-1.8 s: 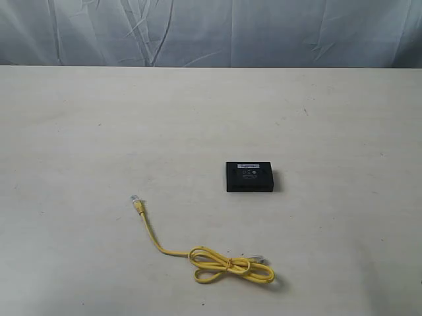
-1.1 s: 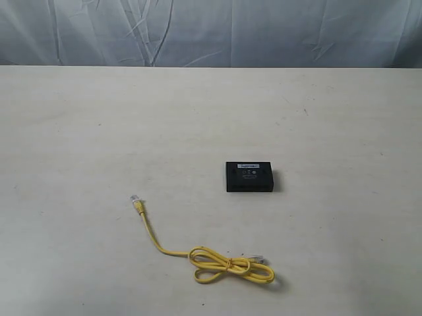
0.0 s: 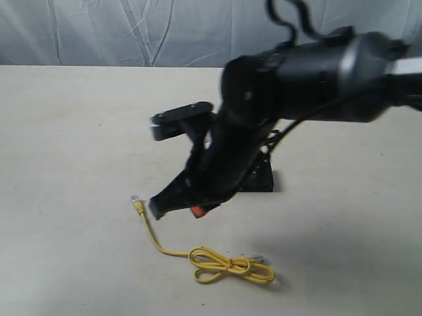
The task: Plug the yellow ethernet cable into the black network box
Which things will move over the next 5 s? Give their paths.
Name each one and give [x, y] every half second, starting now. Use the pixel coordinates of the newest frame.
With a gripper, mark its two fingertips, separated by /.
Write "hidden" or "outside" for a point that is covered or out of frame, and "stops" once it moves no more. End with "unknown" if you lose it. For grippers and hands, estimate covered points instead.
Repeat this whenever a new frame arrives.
yellow ethernet cable: [206, 249] [206, 249] [206, 249] [215, 247] [263, 238] [310, 229] [349, 263] [335, 260] [334, 254] [334, 247] [335, 241]
robot's left gripper: outside outside outside outside outside outside outside [15, 11]/[15, 11] [226, 127]/[226, 127] [249, 147]/[249, 147] [245, 152]/[245, 153]
robot's right gripper: [198, 210]/[198, 210] [145, 221]/[145, 221] [131, 220]/[149, 207] [139, 227]/[155, 214] [154, 213]/[156, 211] [247, 199]/[249, 198] [283, 240]/[284, 239] [266, 232]/[268, 231] [261, 224]/[263, 224] [264, 214]/[265, 213] [268, 218]/[270, 217]

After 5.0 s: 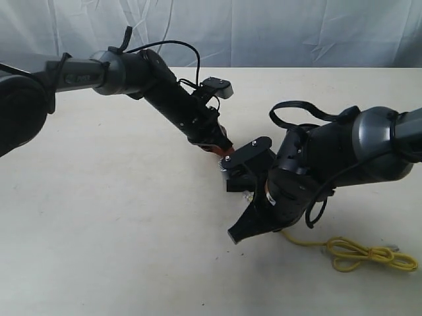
yellow ethernet cable: [335, 241] [331, 234] [326, 230] [330, 231] [335, 232] stops
robot's left gripper: [245, 152]/[245, 153] [244, 155]/[244, 155] [245, 148]/[245, 148] [248, 162]/[249, 162] [246, 165]/[246, 165] [192, 122]/[192, 122] [132, 36]/[132, 36] outside outside stops
robot's right gripper: [268, 218]/[270, 217] [266, 212]/[267, 211] [261, 211]/[262, 210] [271, 208]/[273, 207] [268, 205]/[270, 204] [267, 196]/[271, 194] [313, 158]/[313, 158] [411, 117]/[412, 116] outside outside outside

